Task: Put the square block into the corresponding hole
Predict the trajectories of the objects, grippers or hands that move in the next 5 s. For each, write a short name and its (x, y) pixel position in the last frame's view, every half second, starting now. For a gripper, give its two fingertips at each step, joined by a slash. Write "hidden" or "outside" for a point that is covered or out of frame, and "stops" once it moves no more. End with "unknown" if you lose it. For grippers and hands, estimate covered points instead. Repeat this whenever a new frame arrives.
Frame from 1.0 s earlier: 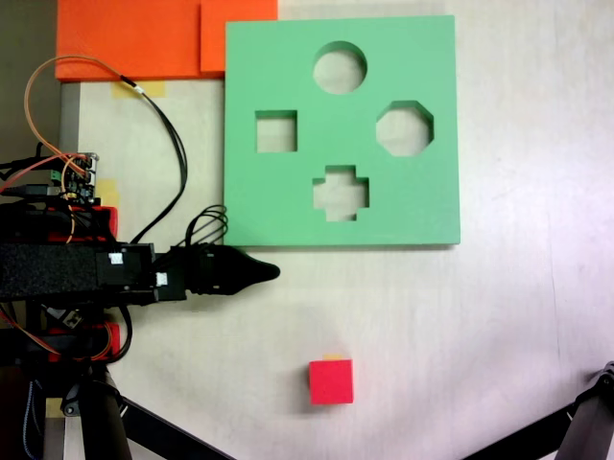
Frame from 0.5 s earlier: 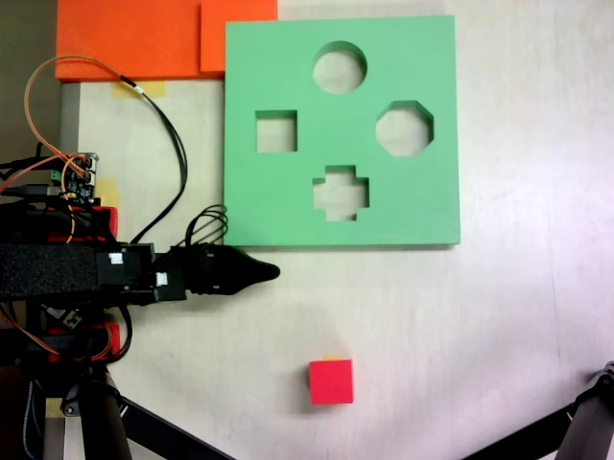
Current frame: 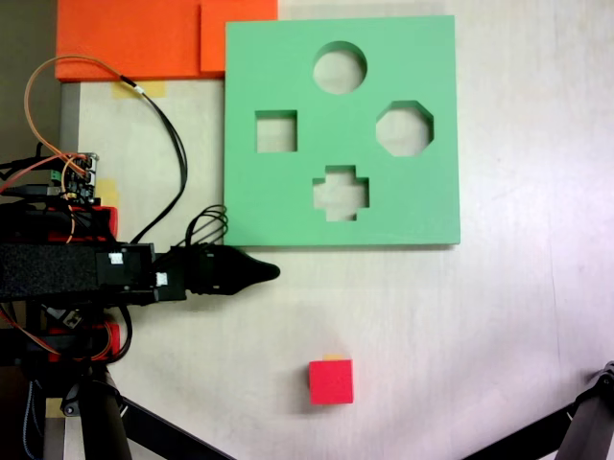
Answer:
red square block: (331, 381) (331, 381) (331, 381) (331, 381) (331, 381) (331, 381) (331, 381) hidden hidden hidden (314, 195)
gripper: (269, 268)/(229, 269) (270, 300)/(232, 290) (261, 331)/(234, 299) (264, 329)/(225, 289) (325, 384)/(251, 304) (342, 399)/(274, 320) (345, 400)/(282, 325) (327, 385)/(288, 337) (311, 374)/(282, 337) (311, 373)/(283, 337) (320, 290)/(280, 261)

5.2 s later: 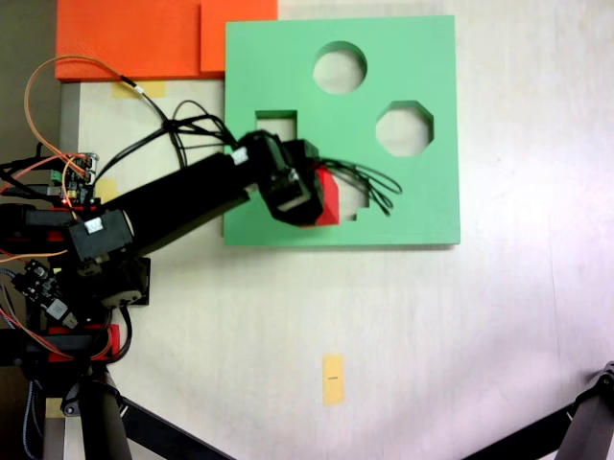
red square block: (314, 195) (294, 159) (274, 124) (268, 119) (272, 122) stops
gripper: (310, 218)/(264, 201) (299, 143)/(253, 139) (281, 139)/(236, 135) (270, 149)/(225, 143) (280, 164)/(236, 155) (292, 170)/(237, 158) (289, 168)/(223, 156) (259, 221)/(196, 204) (234, 319)/(183, 279) (301, 333)/(266, 308) (294, 283)/(255, 283)

